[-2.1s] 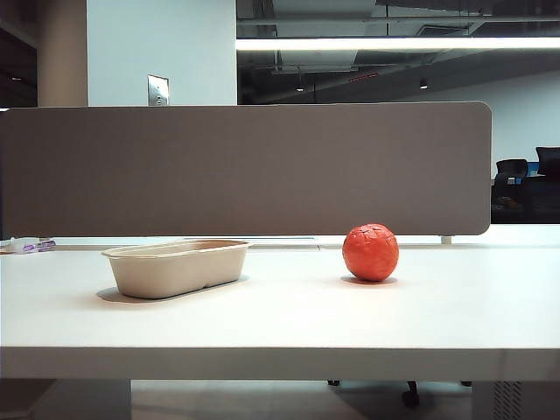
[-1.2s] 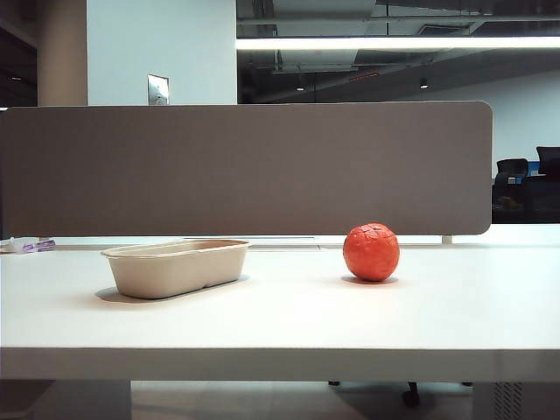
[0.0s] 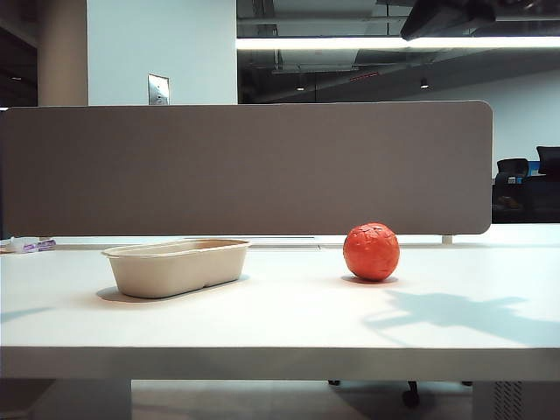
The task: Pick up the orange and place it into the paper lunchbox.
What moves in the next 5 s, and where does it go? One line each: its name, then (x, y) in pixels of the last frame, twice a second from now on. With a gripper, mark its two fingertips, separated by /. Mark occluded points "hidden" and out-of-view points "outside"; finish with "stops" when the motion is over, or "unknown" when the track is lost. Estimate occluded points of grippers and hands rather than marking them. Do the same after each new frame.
orange: (371, 253) (371, 253) (371, 253) (371, 253) (371, 253) (373, 252) (345, 207) (282, 171) (205, 197) (185, 239) (182, 252)
robot's right gripper: (404, 33)/(405, 33) (374, 83)/(406, 88) (347, 132)/(398, 139) (330, 191)/(375, 193) (334, 229)/(380, 230) (344, 252)/(382, 251) (338, 215)/(375, 216) (233, 152)/(271, 157) (168, 180)/(210, 183) (152, 230)/(198, 230) (149, 221)/(199, 222)

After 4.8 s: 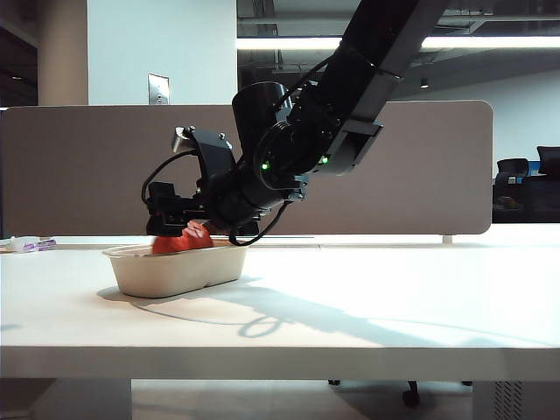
robot's right gripper: (149, 230)/(201, 231) (172, 165)/(190, 167) (233, 167)/(233, 167) (366, 21)/(366, 21) (558, 5)/(558, 5) outside stops

